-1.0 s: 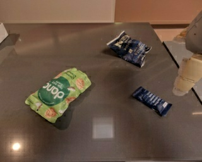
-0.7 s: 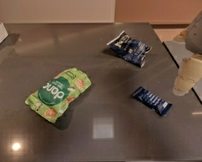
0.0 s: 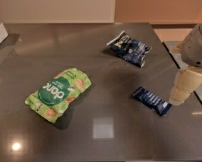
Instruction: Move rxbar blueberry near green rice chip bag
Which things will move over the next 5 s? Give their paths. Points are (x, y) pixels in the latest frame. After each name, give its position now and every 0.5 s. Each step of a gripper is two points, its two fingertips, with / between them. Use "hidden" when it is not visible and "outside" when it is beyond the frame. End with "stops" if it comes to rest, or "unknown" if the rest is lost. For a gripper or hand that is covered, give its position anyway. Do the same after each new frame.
blue rxbar blueberry bar: (152, 101) (152, 101) (152, 101) (152, 101) (152, 101) (152, 101) (152, 101) (154, 103) (152, 97) (136, 94) (120, 91)
robot gripper: (175, 103)/(172, 51) (169, 112)/(167, 61) (164, 119)/(163, 70) (159, 120)/(160, 72) (152, 120)/(155, 76) (149, 119)/(152, 82) (147, 115)/(148, 89) (147, 107)/(147, 93) (146, 101)/(146, 87) (131, 98)/(130, 85) (115, 95)/(114, 82)

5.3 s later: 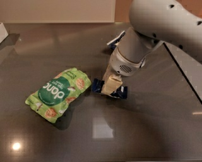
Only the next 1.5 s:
blue rxbar blueberry bar: (110, 89) (104, 90) (101, 90) (100, 90)
robot gripper: (105, 93)/(104, 80) (99, 94)/(98, 82) (96, 94)/(95, 82) (95, 94)/(94, 82)

